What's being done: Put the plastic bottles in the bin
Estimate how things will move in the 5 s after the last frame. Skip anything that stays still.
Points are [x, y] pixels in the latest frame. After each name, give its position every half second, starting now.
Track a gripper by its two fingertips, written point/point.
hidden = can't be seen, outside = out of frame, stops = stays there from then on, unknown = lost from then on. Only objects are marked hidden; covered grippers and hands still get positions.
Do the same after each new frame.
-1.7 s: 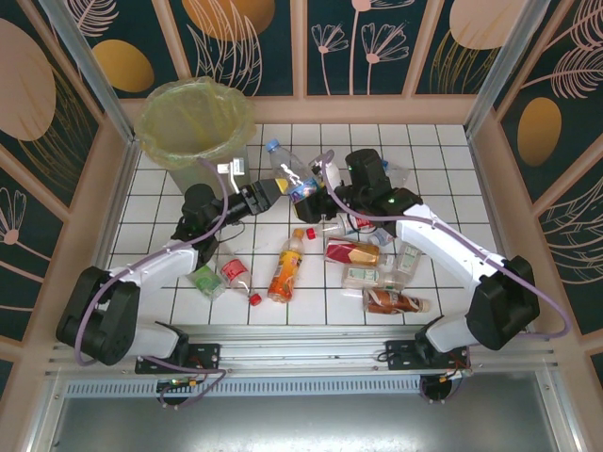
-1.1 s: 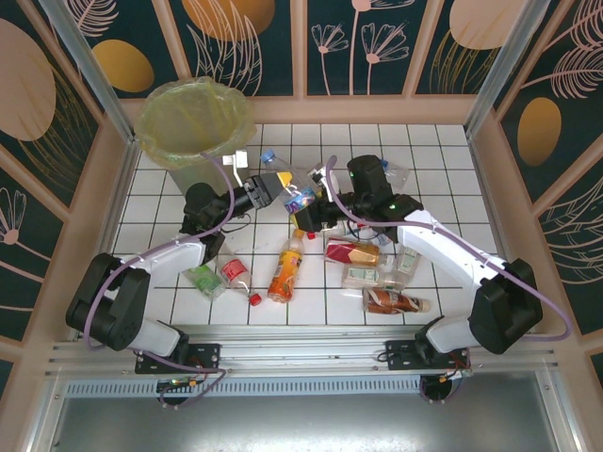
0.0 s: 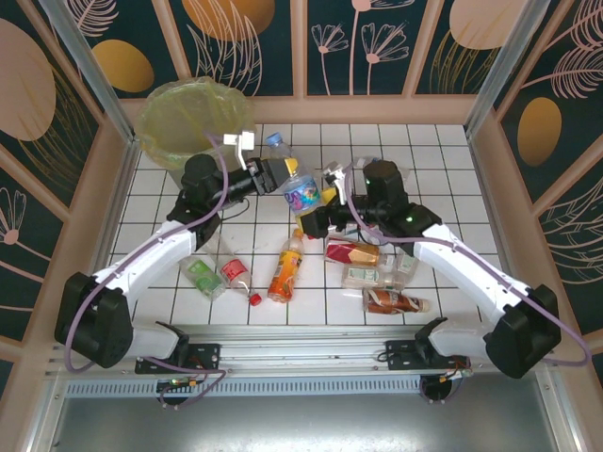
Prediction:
blue-capped bottle with colourful label: [296, 179] [280, 136] [249, 96] [211, 82] [204, 107] [204, 128] hidden hidden hidden hidden hidden
robot's left gripper: [287, 160]/[294, 161] [274, 119]/[289, 123] [237, 75]/[261, 77] [185, 59]/[210, 57] [191, 94]/[214, 95] [196, 113]/[217, 117] [199, 123]/[223, 127] [198, 123]/[226, 128] [183, 121]/[215, 121] [216, 143]/[243, 142] [256, 175]/[271, 185]
robot's right gripper: [297, 219]/[315, 200] [316, 206]/[339, 186] [320, 200]/[344, 180] [319, 201]/[343, 181] [316, 203]/[340, 184] [313, 205]/[337, 187] [312, 204]/[337, 188] [311, 205]/[336, 190] [313, 202]/[340, 187] [326, 194]/[357, 184] [354, 183]/[386, 178]

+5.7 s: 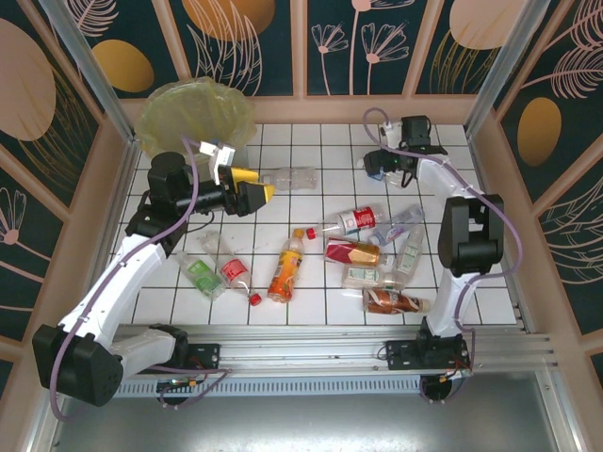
white-capped bottle with blue label: [386, 171] [386, 171] [385, 171] [384, 171] [381, 171] [382, 170] [378, 150] [348, 168] [324, 184] [318, 188] [312, 181]
robot's left gripper: [258, 176]/[273, 188] [259, 175]/[273, 187] [258, 179]/[273, 191] [258, 179]/[273, 191] [258, 179]/[273, 191] [258, 179]/[273, 190] [264, 180]/[279, 186] [287, 180]/[300, 183] [304, 177]/[314, 181] [316, 181]/[322, 185] [316, 181]/[320, 185]
robot's right gripper: [371, 162]/[399, 155] [376, 168]/[402, 159] [374, 176]/[398, 167] [375, 181]/[397, 174] [376, 184]/[398, 178] [378, 183]/[396, 178] [370, 163]/[389, 160] [338, 184]/[353, 180] [316, 204]/[324, 197] [310, 211]/[316, 203] [310, 211]/[316, 202]

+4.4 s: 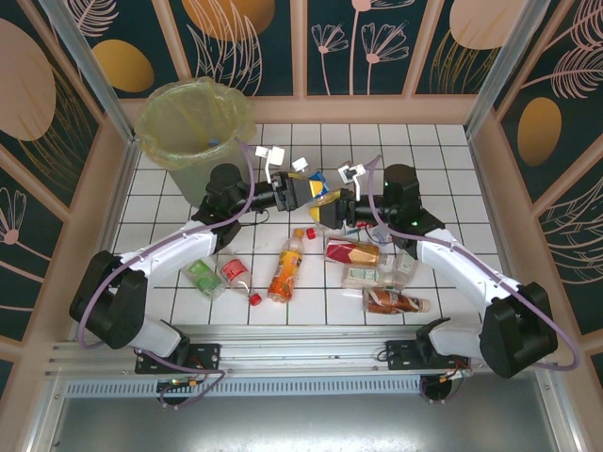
white-capped bottle with blue label: [318, 188] [318, 188] [288, 151] [258, 114] [224, 95] [195, 113] [199, 129] [201, 138] hidden hidden hidden
robot's left gripper: [314, 180]/[321, 185] [316, 181]/[321, 185] [313, 165]/[322, 170] [276, 108]/[296, 115] [196, 75]/[222, 76] [177, 99]/[200, 98] [186, 116]/[209, 115] [184, 124]/[214, 123] [173, 116]/[209, 111] [221, 170]/[242, 170] [241, 190]/[253, 198]
robot's right gripper: [311, 211]/[316, 203] [310, 211]/[316, 203] [309, 212]/[319, 199] [320, 209]/[333, 193] [323, 205]/[339, 187] [325, 205]/[342, 188] [326, 204]/[345, 188] [327, 202]/[347, 187] [335, 196]/[360, 188] [336, 216]/[360, 212] [339, 214]/[367, 224]

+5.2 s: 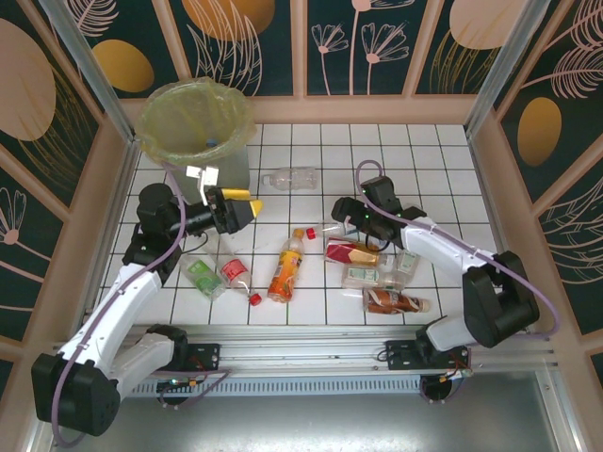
red-capped water bottle with red and white label: [351, 221] [346, 217] [342, 212] [337, 206] [334, 199] [333, 186] [331, 182] [328, 185] [327, 184] [327, 182] [322, 169]
robot's left gripper: [249, 194]/[260, 202] [250, 192]/[261, 201] [249, 191]/[261, 199] [249, 191]/[261, 199] [250, 192]/[262, 199] [261, 201]/[273, 205] [290, 208]/[298, 213] [318, 199]/[321, 208] [332, 197]/[332, 203] [333, 197]/[334, 201] [325, 182]/[332, 189]
robot's right gripper: [339, 212]/[366, 223] [341, 209]/[368, 222] [334, 200]/[359, 210] [331, 195]/[350, 204] [328, 188]/[343, 195] [327, 165]/[343, 169] [322, 168]/[333, 164] [321, 168]/[329, 163] [321, 168]/[328, 163] [322, 169]/[330, 162] [329, 177]/[343, 164]

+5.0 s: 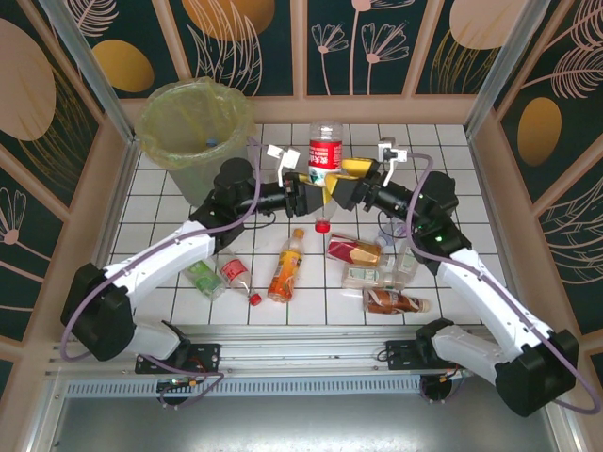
red-capped water bottle with red and white label: [325, 172] [281, 119] [223, 88] [194, 86] [190, 109] [186, 138] [184, 145] stops
robot's left gripper: [326, 185]/[333, 191] [277, 134]/[297, 141] [210, 102]/[235, 105] [180, 99]/[204, 101] [176, 121]/[200, 122] [169, 130]/[196, 130] [162, 127]/[193, 124] [179, 129]/[208, 125] [246, 176]/[262, 183] [257, 187]/[271, 197] [258, 188]/[272, 198]
robot's right gripper: [328, 177]/[342, 164] [336, 184]/[355, 167] [336, 190]/[357, 175] [337, 190]/[358, 175] [335, 190]/[356, 176] [333, 190]/[354, 177] [333, 190]/[354, 177] [333, 194]/[356, 182] [332, 205]/[357, 195] [309, 198]/[333, 184] [299, 185]/[322, 168]

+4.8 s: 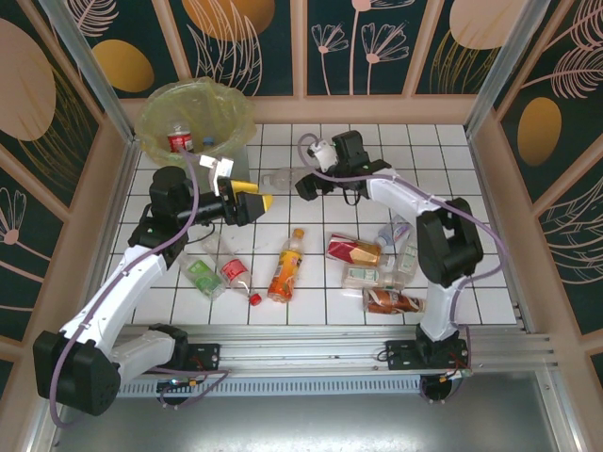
clear unlabelled bottle: [292, 179] [292, 179] [291, 180] [291, 181] [290, 182] [303, 175] [317, 169] [310, 176] [304, 184] [298, 192] [287, 149]
robot's left gripper: [258, 188]/[271, 197] [259, 190]/[273, 199] [260, 191]/[274, 200] [261, 192]/[275, 200] [261, 192]/[275, 200] [263, 193]/[277, 200] [280, 198]/[292, 190] [288, 187]/[294, 176] [290, 183]/[293, 176] [291, 178]/[295, 174] [271, 127]/[285, 127]
robot's right gripper: [300, 187]/[323, 171] [295, 175]/[315, 158] [293, 183]/[310, 168] [288, 199]/[304, 185] [291, 196]/[303, 185] [307, 195]/[321, 187] [312, 188]/[326, 182] [300, 206]/[311, 198] [296, 214]/[305, 206] [294, 215]/[307, 203] [303, 215]/[318, 198]

